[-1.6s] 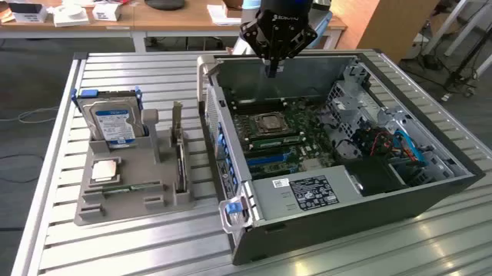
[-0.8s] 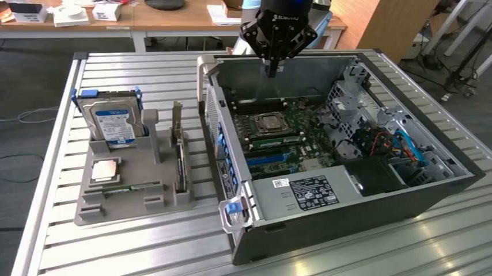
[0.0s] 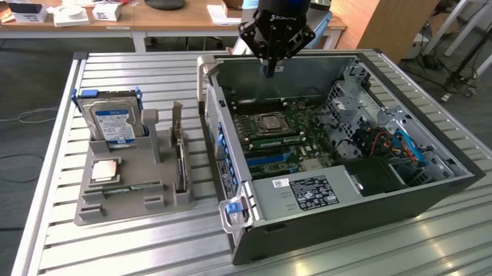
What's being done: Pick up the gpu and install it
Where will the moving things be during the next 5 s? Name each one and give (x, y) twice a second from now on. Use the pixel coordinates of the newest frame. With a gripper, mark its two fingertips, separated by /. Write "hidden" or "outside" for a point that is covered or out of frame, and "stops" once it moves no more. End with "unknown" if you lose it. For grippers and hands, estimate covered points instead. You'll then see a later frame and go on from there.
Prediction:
gripper: (268, 73)/(267, 73) (264, 73)/(264, 73) (260, 74)/(260, 74) (255, 74)/(254, 74) (247, 75)/(246, 75) (238, 75)/(237, 75) (229, 76)/(229, 76) (220, 77)/(220, 77) (211, 77)/(211, 77) (203, 78)/(203, 78) (196, 78)/(195, 78)

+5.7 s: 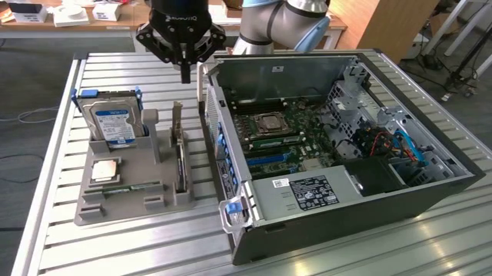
gripper: (187, 79)/(186, 79) (181, 79)/(180, 79) (179, 80)/(178, 80) (179, 81)/(178, 81) (179, 85)/(178, 85) (179, 90)/(179, 90) (179, 93)/(179, 93) (179, 93)/(179, 93) (179, 93)/(179, 93) (180, 93)/(179, 93) (185, 93)/(173, 93)

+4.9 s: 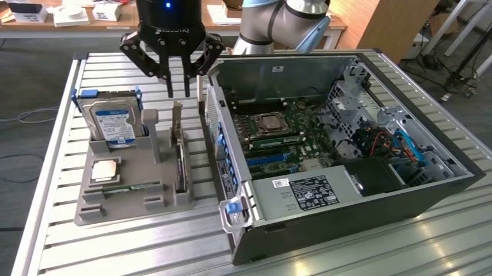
gripper: (184, 93)/(175, 93) (187, 93)/(171, 93) (188, 96)/(171, 97) (188, 101)/(171, 101) (188, 105)/(172, 105) (188, 108)/(172, 109) (187, 112)/(172, 113) (188, 116)/(172, 117) (188, 119)/(173, 120) (188, 122)/(173, 123) (188, 125)/(173, 126)

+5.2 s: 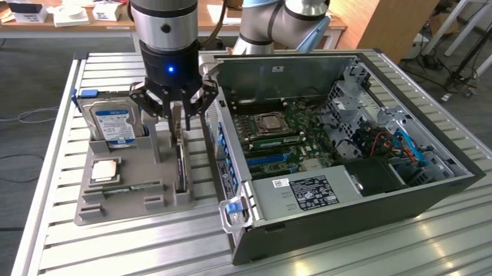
gripper: (188, 126)/(173, 127) (188, 128)/(173, 129) (188, 129)/(173, 130) (188, 133)/(173, 134) (188, 134)/(173, 135) (188, 136)/(173, 137) (188, 140)/(173, 141) (188, 143)/(173, 144) (188, 144)/(174, 145) (188, 146)/(174, 147) (188, 148)/(174, 150)

